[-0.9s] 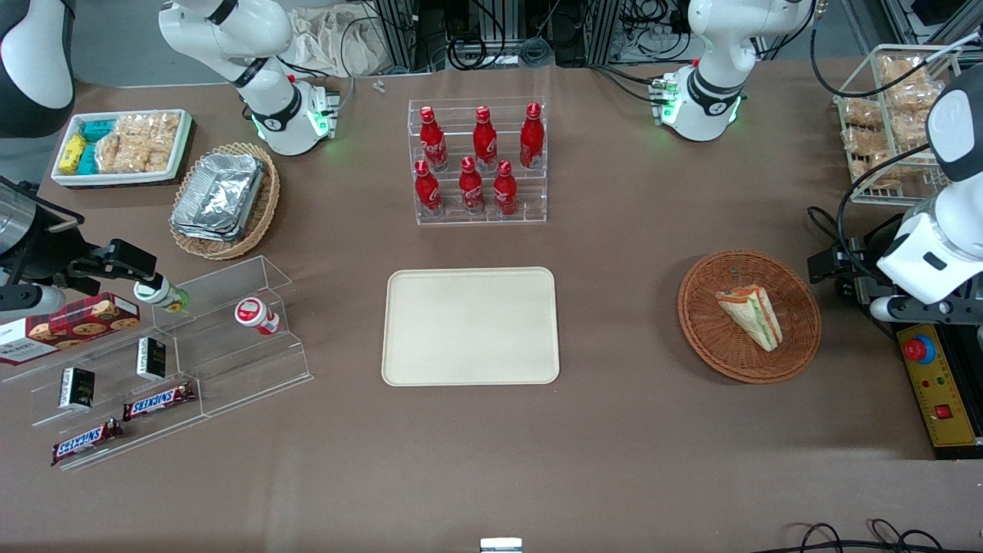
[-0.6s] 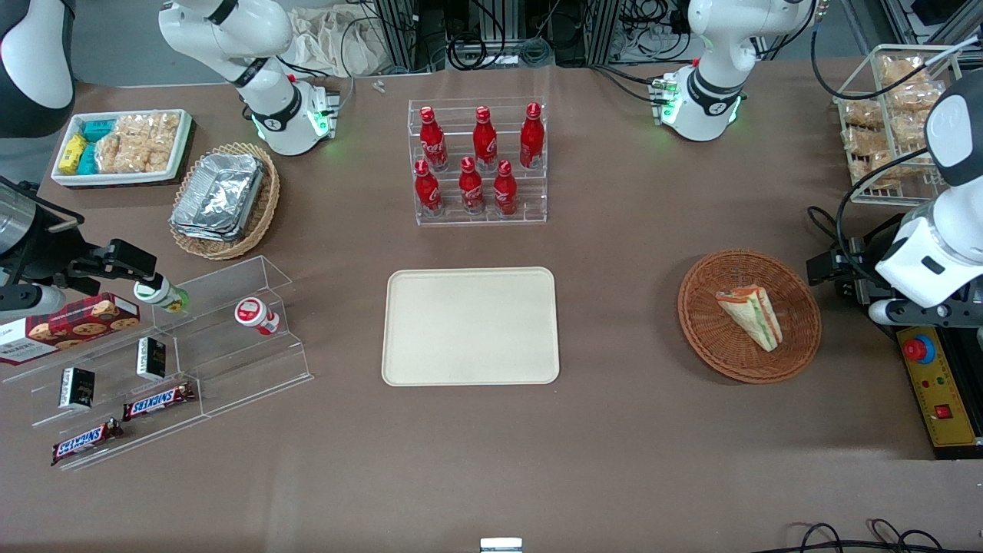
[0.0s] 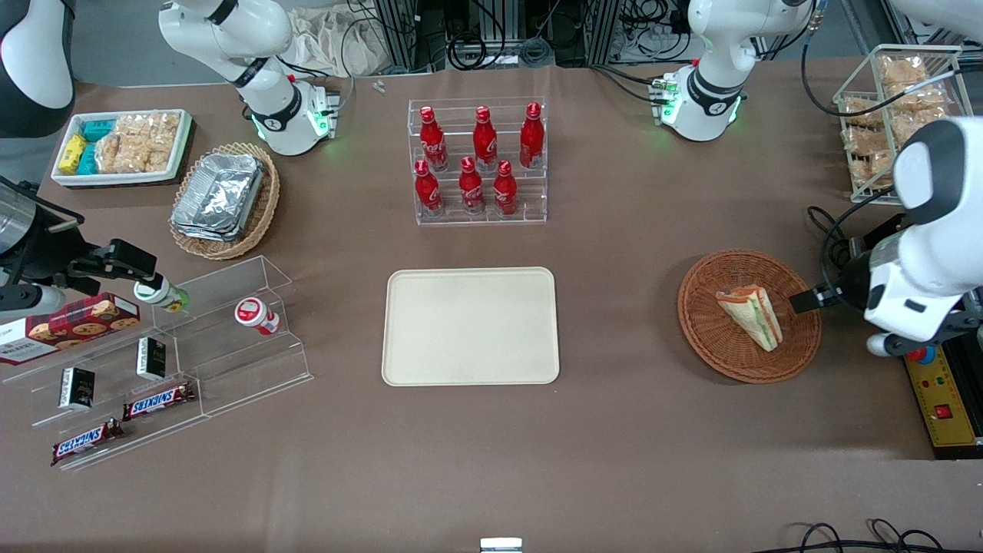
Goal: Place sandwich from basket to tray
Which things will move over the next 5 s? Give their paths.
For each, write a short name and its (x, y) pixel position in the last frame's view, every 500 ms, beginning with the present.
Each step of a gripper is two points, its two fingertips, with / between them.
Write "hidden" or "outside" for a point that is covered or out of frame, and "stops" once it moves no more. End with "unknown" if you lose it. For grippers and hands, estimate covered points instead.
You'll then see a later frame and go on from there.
wrapped triangular sandwich: (751, 315) (751, 315) (751, 315) (751, 315) (751, 315) (750, 316) (767, 310) (790, 292) (741, 289) (625, 309) hidden
gripper: (796, 307)/(846, 289) (765, 317)/(804, 294) (756, 319)/(790, 294) (749, 324)/(781, 299) (741, 322)/(772, 298) (743, 319)/(759, 306) (755, 320)/(762, 314) (803, 289)/(810, 284) (740, 278)/(748, 275) (598, 304)/(606, 304) (538, 315)/(545, 316)

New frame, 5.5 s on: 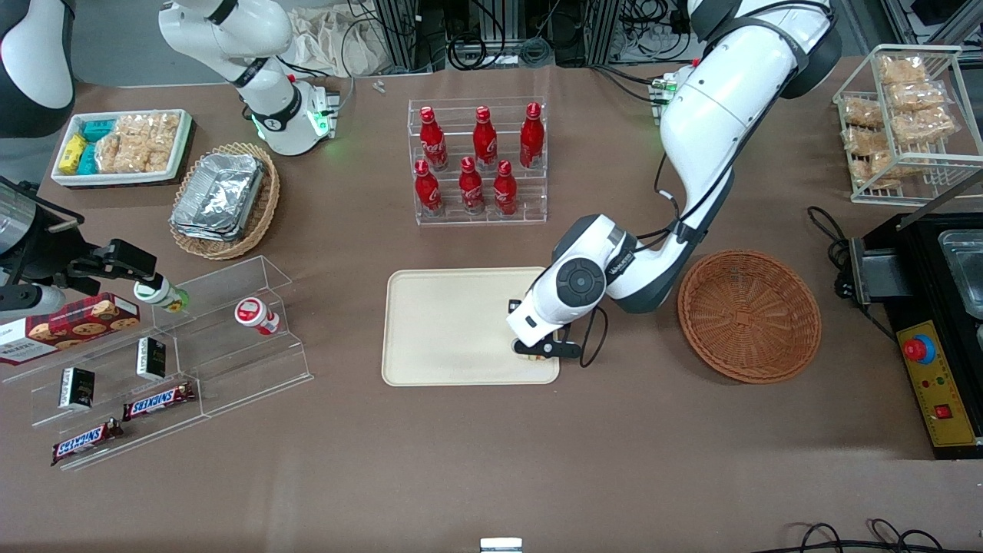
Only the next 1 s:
gripper: (528, 317)/(539, 317) (514, 322)/(553, 322) (602, 335)/(649, 326)

